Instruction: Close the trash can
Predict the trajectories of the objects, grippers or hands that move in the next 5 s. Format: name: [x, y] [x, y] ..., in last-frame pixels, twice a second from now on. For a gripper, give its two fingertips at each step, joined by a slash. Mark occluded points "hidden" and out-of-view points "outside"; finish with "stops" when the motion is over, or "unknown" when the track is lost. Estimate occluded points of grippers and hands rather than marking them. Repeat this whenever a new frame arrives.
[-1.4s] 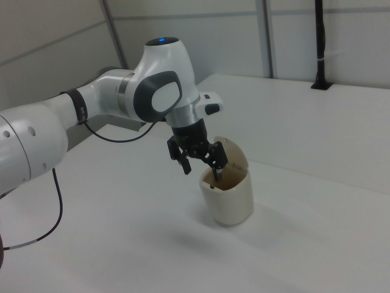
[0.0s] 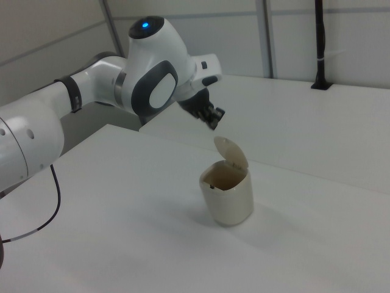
beige trash can lid: [231, 153] [229, 157] [226, 162] [225, 169] [224, 175] stops
gripper: [215, 125]/[215, 125] [230, 125]/[230, 125] [221, 155]/[221, 155] [221, 180]/[220, 180] [224, 178]/[223, 178] [222, 165]/[218, 163] [223, 168]/[204, 163] [213, 169]/[187, 163] [217, 172]/[190, 167] [216, 165]/[189, 160] [215, 167]/[187, 163]

